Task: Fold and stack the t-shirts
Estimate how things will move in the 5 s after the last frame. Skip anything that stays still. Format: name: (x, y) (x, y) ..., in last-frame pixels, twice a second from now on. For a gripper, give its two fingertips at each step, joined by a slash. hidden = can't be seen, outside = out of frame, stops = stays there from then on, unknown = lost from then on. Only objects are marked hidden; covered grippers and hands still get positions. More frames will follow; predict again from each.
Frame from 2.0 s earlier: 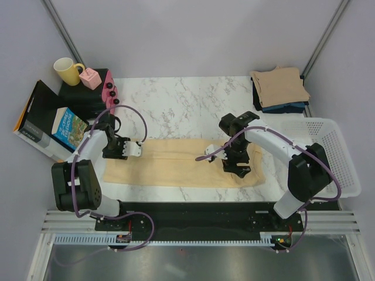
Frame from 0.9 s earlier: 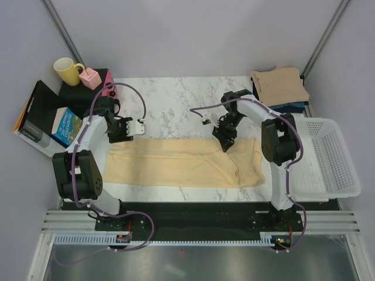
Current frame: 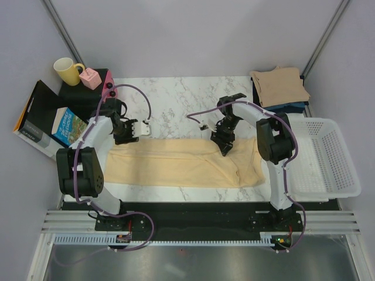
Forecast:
pale yellow t-shirt: (185, 163) (185, 163) (185, 163) (185, 163) (185, 163) (186, 163) (186, 163) (188, 160) (195, 150) stops
robot's left gripper: (127, 134)/(127, 143) (130, 135)/(130, 144) (130, 134)/(130, 143) (132, 134)/(132, 143) (132, 137)/(132, 146) (133, 137)/(132, 146) (135, 136)/(135, 145) (137, 130)/(137, 138) (138, 127)/(139, 135) (134, 135)/(134, 144) (129, 140)/(128, 149)
robot's right gripper: (223, 156)/(224, 149) (222, 150)/(222, 150) (221, 149)/(221, 149) (208, 163)/(208, 163) (206, 179)/(206, 179) (203, 177)/(202, 174) (229, 148)/(229, 148) (237, 144)/(237, 144) (237, 124)/(238, 124) (223, 129)/(225, 122) (214, 146)/(214, 136)

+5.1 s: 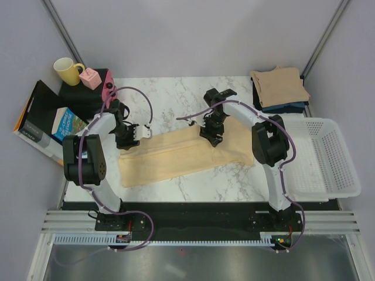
pale yellow t-shirt: (195, 150) (195, 150) (195, 150) (195, 150) (195, 150) (195, 150) (195, 151) (195, 152) (193, 147) (191, 140) (192, 133)
robot's left gripper: (129, 140)/(128, 149) (129, 148)/(128, 157) (129, 152)/(129, 159) (129, 157)/(129, 157) (129, 153)/(129, 153) (127, 154)/(127, 154) (126, 167)/(126, 167) (126, 158)/(123, 169) (129, 149)/(129, 149) (127, 142)/(127, 142) (125, 139)/(125, 139)
robot's right gripper: (213, 147)/(213, 137) (207, 143)/(207, 133) (201, 147)/(200, 138) (200, 147)/(200, 144) (200, 146)/(200, 145) (202, 149)/(202, 147) (203, 155)/(203, 151) (205, 154)/(204, 148) (233, 138)/(233, 138) (226, 115)/(226, 115) (219, 84)/(219, 84)

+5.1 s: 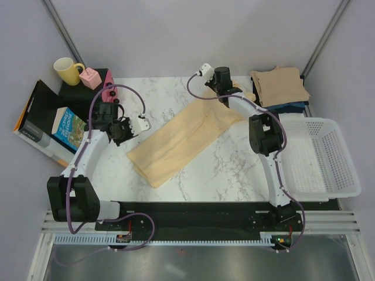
pale yellow t-shirt: (193, 132) (193, 132) (193, 132) (199, 139) (207, 148) (207, 148) (206, 145) (204, 140) (204, 139) stops
robot's left gripper: (126, 137)/(126, 137) (106, 126)/(106, 126) (97, 123)/(97, 123) (97, 96)/(97, 96) (123, 97)/(123, 97) (136, 112)/(136, 112) (136, 113)/(136, 113) (136, 116)/(136, 116) (135, 119)/(135, 119) (129, 117)/(134, 123) (148, 148)/(147, 164)
robot's right gripper: (218, 82)/(218, 82) (186, 122)/(186, 122) (168, 146)/(168, 146) (187, 167)/(187, 167) (203, 178)/(204, 178) (213, 102)/(213, 102) (216, 110)/(216, 110) (208, 100)/(208, 100) (191, 97)/(191, 97) (196, 91)/(204, 76) (226, 175)/(225, 156)

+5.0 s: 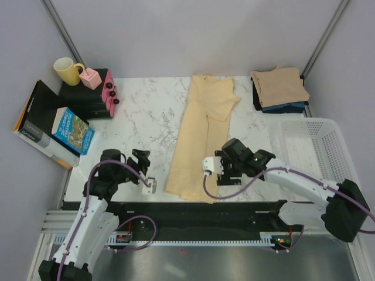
pale yellow t-shirt: (203, 138) (203, 138) (203, 138) (203, 138) (203, 138) (203, 138) (203, 138) (203, 137) (205, 132) (207, 123) (208, 118)
robot's left gripper: (150, 152)/(148, 168) (160, 180)/(155, 193) (165, 187)/(160, 200) (169, 179)/(166, 190) (172, 173)/(170, 184) (173, 171)/(170, 181) (176, 179)/(173, 188) (177, 185)/(177, 185) (178, 171)/(178, 171) (180, 154)/(180, 154) (183, 140)/(183, 140)
robot's right gripper: (227, 179)/(225, 160) (228, 203)/(221, 185) (218, 200)/(210, 183) (215, 200)/(207, 183) (213, 196)/(211, 190) (213, 193)/(212, 192) (213, 194)/(212, 192) (213, 193)/(213, 193) (210, 185)/(210, 185) (214, 167)/(214, 167) (224, 152)/(224, 152)

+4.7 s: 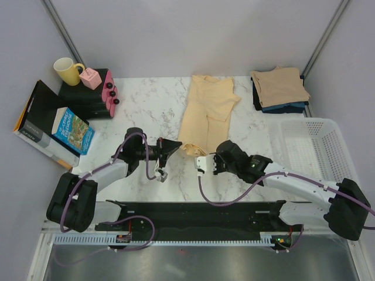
robot's left gripper: (182, 145)/(182, 145) (185, 134)/(185, 134) (190, 122)/(190, 122) (191, 121)/(191, 121) (191, 124)/(191, 124) (191, 108)/(189, 117) (183, 104)/(183, 114) (179, 136)/(176, 148) (183, 138)/(179, 153) (185, 136)/(180, 151) (183, 145)/(181, 149)
robot's right gripper: (219, 156)/(219, 156) (226, 142)/(226, 142) (224, 125)/(224, 125) (223, 127)/(223, 127) (226, 128)/(227, 121) (229, 122)/(233, 107) (229, 114)/(234, 101) (222, 165)/(222, 151) (226, 169)/(228, 154) (222, 165)/(225, 152) (221, 158)/(221, 156)

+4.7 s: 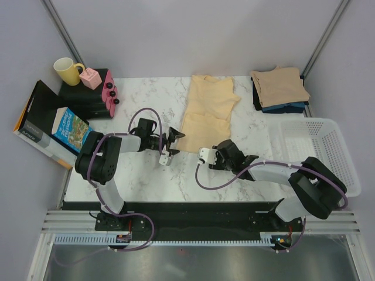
pale yellow t-shirt: (208, 116) (208, 117) (205, 120) (194, 129) (192, 131) (193, 127) (194, 125) (195, 122) (196, 122) (195, 122) (194, 125)
robot's left gripper: (185, 137)/(180, 151) (182, 148)/(182, 148) (178, 147)/(178, 147) (170, 158)/(170, 158) (169, 161)/(169, 161) (174, 136)/(174, 136) (177, 126)/(177, 126) (175, 111)/(175, 111) (174, 111)/(174, 111) (173, 112)/(173, 112) (172, 140)/(172, 140)
robot's right gripper: (221, 162)/(223, 152) (221, 157)/(221, 157) (219, 156)/(219, 156) (216, 161)/(216, 161) (218, 155)/(218, 155) (217, 130)/(217, 130) (216, 108)/(216, 108) (212, 93)/(212, 93) (210, 94)/(210, 94) (213, 94)/(213, 94) (222, 114)/(222, 114)

